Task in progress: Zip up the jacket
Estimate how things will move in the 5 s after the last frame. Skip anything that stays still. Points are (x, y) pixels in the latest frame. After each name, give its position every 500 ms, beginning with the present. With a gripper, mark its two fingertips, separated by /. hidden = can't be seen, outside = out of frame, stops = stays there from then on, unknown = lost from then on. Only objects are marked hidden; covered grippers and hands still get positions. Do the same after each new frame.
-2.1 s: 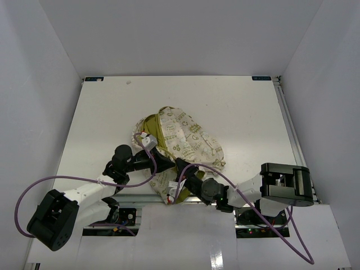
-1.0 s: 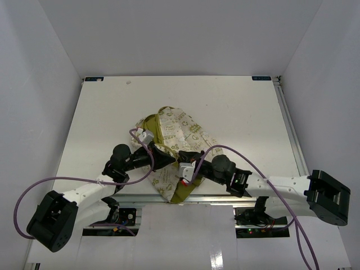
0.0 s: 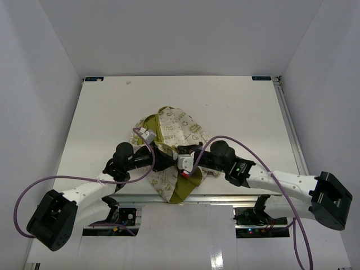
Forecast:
robot's left gripper: (175, 160)/(177, 162) (171, 156)/(176, 160) (168, 157)/(175, 160) (162, 154)/(170, 153) (164, 156)/(170, 154) (170, 157)/(170, 157) (169, 160)/(169, 160) (168, 163)/(168, 163) (169, 168)/(169, 168) (170, 175)/(170, 175) (170, 178)/(170, 178)
robot's right gripper: (177, 147)/(177, 147) (175, 152)/(175, 152) (173, 154)/(173, 154) (173, 154)/(173, 154) (171, 154)/(171, 154) (171, 154)/(171, 154) (171, 154)/(171, 154) (166, 154)/(166, 154) (168, 140)/(168, 140) (172, 133)/(172, 132) (180, 138)/(180, 129)

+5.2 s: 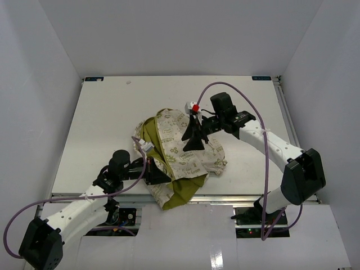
robot's right gripper: (183, 150)/(181, 140) (175, 171)/(174, 160) (169, 164)/(171, 159) (166, 166)/(169, 163) (167, 168)/(169, 166) (167, 169)/(169, 166) (171, 165)/(173, 162) (168, 173)/(171, 170) (168, 174)/(170, 172) (168, 172)/(168, 172) (164, 164)/(164, 164)

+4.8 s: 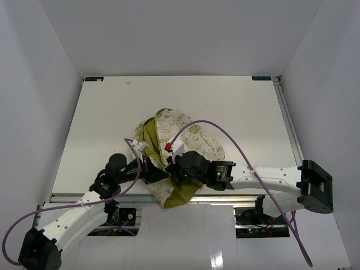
cream patterned jacket with green lining: (177, 156) (177, 156) (177, 156) (177, 156) (175, 151) (172, 148) stops
robot's left gripper: (169, 175)/(169, 175) (169, 177)/(169, 177) (160, 175)/(167, 174) (141, 164)/(151, 155) (139, 148)/(145, 144) (145, 122)/(155, 120) (135, 148)/(142, 144) (136, 160)/(143, 155) (137, 157)/(143, 153) (136, 156)/(143, 151) (141, 149)/(141, 148)
robot's right gripper: (166, 168)/(166, 168) (163, 157)/(163, 157) (175, 137)/(180, 134) (183, 145)/(189, 142) (189, 152)/(194, 151) (177, 154)/(182, 152) (174, 146)/(179, 143) (176, 150)/(181, 145) (176, 152)/(181, 147) (175, 153)/(180, 148) (172, 154)/(177, 148)

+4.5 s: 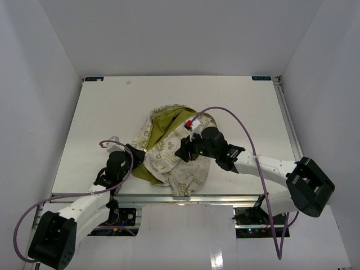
robot's left gripper: (136, 156)/(143, 151) (141, 149)/(141, 148) (144, 144)/(144, 144) (144, 138)/(144, 138) (145, 137)/(145, 137) stops
robot's right gripper: (175, 153)/(180, 148) (172, 154)/(177, 148) (159, 150)/(162, 143) (156, 144)/(157, 138) (156, 141)/(156, 135) (155, 139)/(154, 134) (154, 139)/(153, 133) (153, 137)/(152, 130) (150, 139)/(149, 132) (150, 140)/(149, 136) (150, 140)/(149, 136)

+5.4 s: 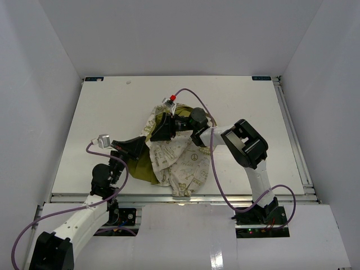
robot's left gripper: (144, 136)/(144, 136) (145, 136)/(145, 136) (146, 137)/(146, 137) (145, 138)/(149, 139) (148, 154)/(153, 151) (148, 153)/(148, 153) (145, 139)/(145, 139) stops
robot's right gripper: (150, 139)/(149, 136) (150, 137)/(150, 136) (150, 136)/(150, 136) (149, 136)/(149, 136) (150, 139)/(150, 139) (159, 143)/(159, 142) (158, 144)/(156, 140) (159, 142)/(158, 136) (160, 137)/(160, 129) (158, 135)/(159, 128) (156, 136)/(156, 129)

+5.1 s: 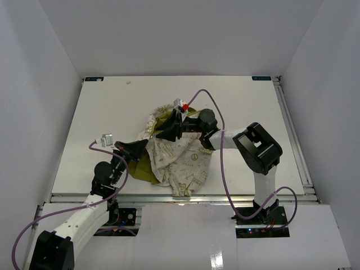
cream patterned jacket with green lining: (173, 149) (173, 149) (173, 149) (173, 149) (173, 149) (173, 149) (173, 149) (173, 150) (174, 146) (175, 141) (174, 139)
robot's left gripper: (147, 139)/(147, 139) (147, 139)/(147, 139) (147, 139)/(147, 139) (147, 139)/(147, 139) (147, 140)/(147, 140) (148, 144)/(148, 144) (148, 152)/(148, 152) (145, 148)/(145, 148) (143, 141)/(143, 141) (132, 134)/(132, 134) (118, 123)/(118, 123)
robot's right gripper: (155, 136)/(155, 129) (154, 137)/(154, 131) (152, 137)/(151, 132) (151, 135)/(151, 134) (153, 137)/(153, 137) (155, 138)/(155, 138) (158, 135)/(158, 135) (163, 122)/(163, 122) (185, 98)/(185, 98) (204, 91)/(204, 91) (216, 96)/(216, 96)

